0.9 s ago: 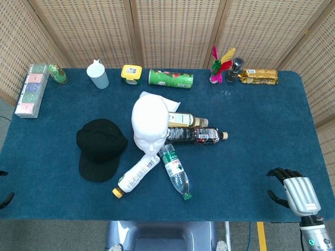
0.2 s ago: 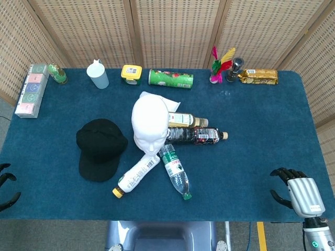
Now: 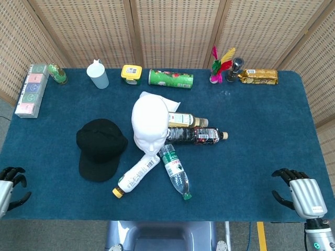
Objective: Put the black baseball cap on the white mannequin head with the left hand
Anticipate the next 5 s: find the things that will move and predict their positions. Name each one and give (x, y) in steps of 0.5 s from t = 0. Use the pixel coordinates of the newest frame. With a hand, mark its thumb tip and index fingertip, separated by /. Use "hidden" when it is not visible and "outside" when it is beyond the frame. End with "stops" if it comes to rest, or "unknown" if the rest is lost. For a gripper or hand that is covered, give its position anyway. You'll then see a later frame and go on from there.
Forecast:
black baseball cap: (100, 149) (100, 149) (100, 149) (100, 149) (100, 149) (101, 148) (101, 139) (103, 124) (103, 116) (103, 113) (98, 105)
left robot hand: (31, 192)/(25, 186) (66, 186)/(63, 178) (92, 181)/(92, 170) (95, 182)/(95, 172) (98, 181)/(98, 172) (99, 179)/(99, 169) (101, 169)/(100, 160) (99, 151)/(97, 140) (95, 137)/(93, 124) (92, 131)/(89, 119) (86, 123)/(83, 114)
right robot hand: (273, 191)/(272, 175) (277, 191)/(277, 176) (281, 192)/(281, 176) (284, 193)/(285, 178) (288, 195)/(289, 179) (293, 196)/(294, 180) (299, 197)/(301, 181) stops

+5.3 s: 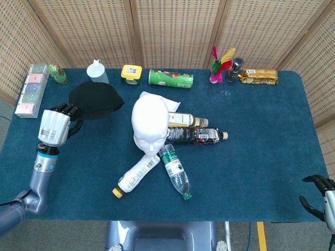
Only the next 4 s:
black baseball cap: (95, 101) (102, 85) (139, 79) (159, 98) (155, 116) (149, 121) (148, 125) (145, 127) (145, 127)
left robot hand: (83, 119)/(80, 111) (86, 109)/(84, 99) (117, 104)/(118, 92) (139, 118)/(143, 109) (136, 137)/(139, 129) (129, 144)/(133, 136) (124, 143)/(128, 132) (109, 147)/(116, 128) (65, 168)/(66, 150)
right robot hand: (300, 196)/(303, 180) (300, 196)/(303, 180) (303, 197)/(306, 181) (305, 198)/(308, 182) (302, 198)/(305, 181) (301, 198)/(303, 181) (300, 197)/(303, 181) (298, 196)/(301, 180) (294, 193)/(295, 180)

